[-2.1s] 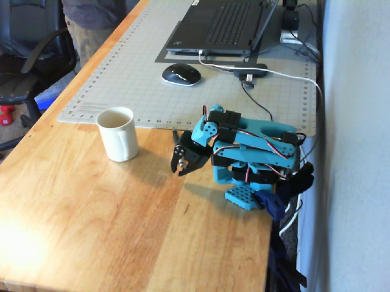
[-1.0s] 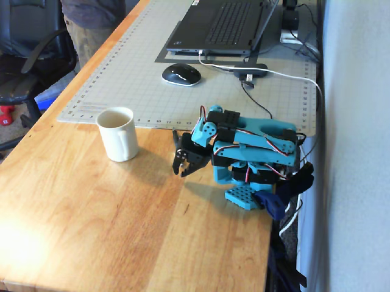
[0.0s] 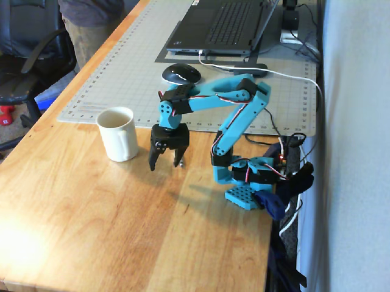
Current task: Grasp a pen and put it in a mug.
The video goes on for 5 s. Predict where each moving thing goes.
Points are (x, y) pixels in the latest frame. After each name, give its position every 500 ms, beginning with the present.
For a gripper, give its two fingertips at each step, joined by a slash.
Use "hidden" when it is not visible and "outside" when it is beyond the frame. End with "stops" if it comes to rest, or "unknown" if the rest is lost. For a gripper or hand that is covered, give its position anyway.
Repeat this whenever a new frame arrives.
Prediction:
blue and black pen: (178, 148) (178, 148) (178, 148) (180, 146) (182, 145) (182, 142) (175, 137) (167, 131) (150, 113) (124, 77) (98, 86)
gripper: (173, 169)/(154, 172) (188, 149)/(172, 157) (181, 141)/(166, 147) (186, 139)/(170, 144) (187, 141)/(171, 147) (187, 141)/(181, 143) (187, 141)/(183, 142) (173, 130)/(170, 131) (146, 107)/(143, 109) (120, 68)/(117, 69) (95, 77)/(92, 79)

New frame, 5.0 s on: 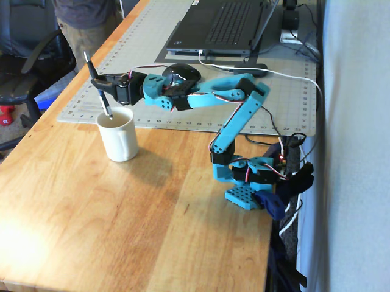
blue and black pen: (98, 86) (102, 83) (106, 104) (109, 122) (109, 126) stops
gripper: (95, 77)/(92, 79) (98, 75)/(96, 78) (104, 102)/(102, 106) (104, 102)/(99, 110) (102, 89)/(95, 94) (106, 96)/(102, 95) (118, 114)/(117, 113) (145, 145)/(144, 145) (171, 179)/(169, 178) (178, 181)/(177, 181) (176, 179)/(175, 178)

